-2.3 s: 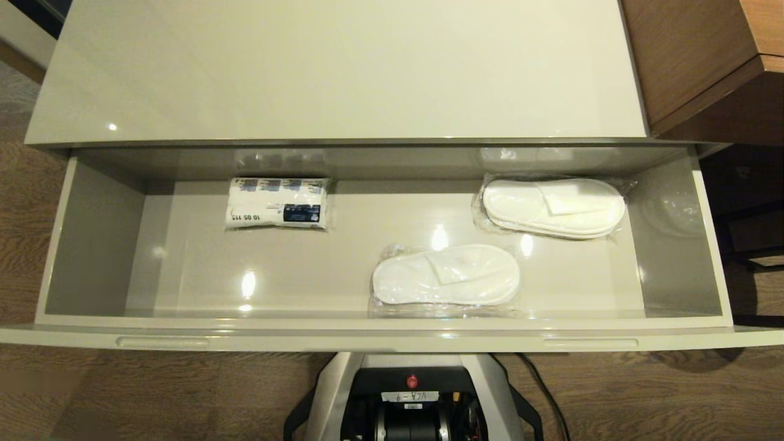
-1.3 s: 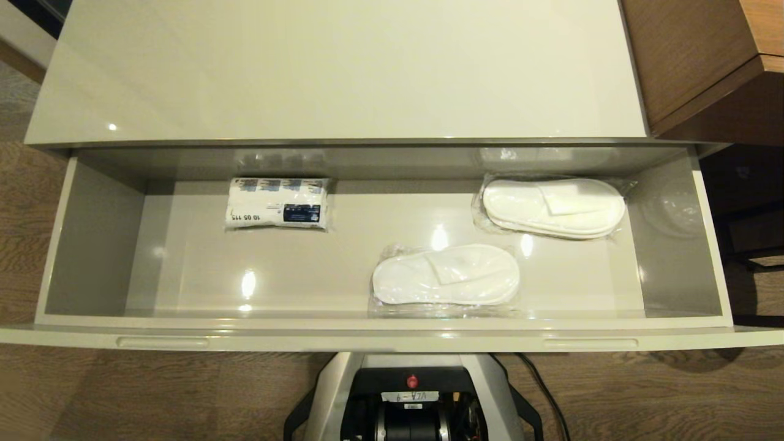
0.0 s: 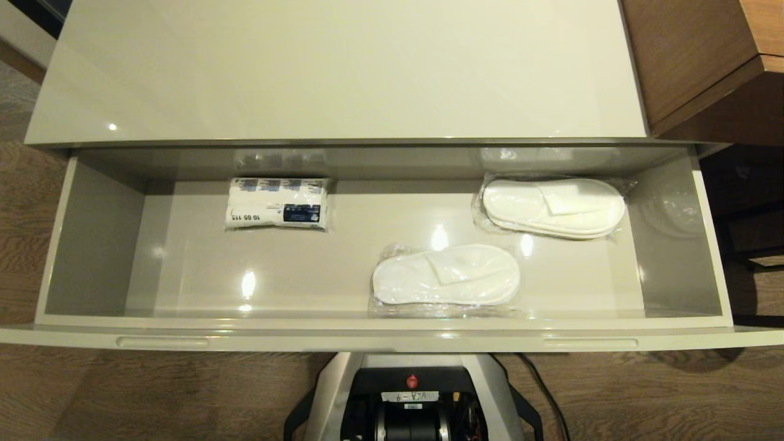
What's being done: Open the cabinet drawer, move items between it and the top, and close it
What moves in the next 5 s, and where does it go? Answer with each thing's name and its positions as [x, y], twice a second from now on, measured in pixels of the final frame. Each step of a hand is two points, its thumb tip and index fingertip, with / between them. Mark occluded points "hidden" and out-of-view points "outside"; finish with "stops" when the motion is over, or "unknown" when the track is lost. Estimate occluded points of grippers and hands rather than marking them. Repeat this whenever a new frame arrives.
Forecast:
glossy cream cabinet drawer: [385, 246] [385, 246] [385, 246] [385, 246] [385, 246] [385, 246] [385, 243] [385, 211] [385, 140] [385, 131] [385, 130]
white toilet paper roll: hidden hidden hidden [189, 255] [198, 256] [202, 256] [203, 253] [206, 228] hidden hidden hidden
human hand: outside outside outside [163, 284]/[163, 255] [89, 330]/[92, 320] [83, 366]/[86, 353] [145, 379]/[146, 344] [152, 327]/[157, 296] [144, 229]/[141, 198] [119, 350]/[135, 323] outside

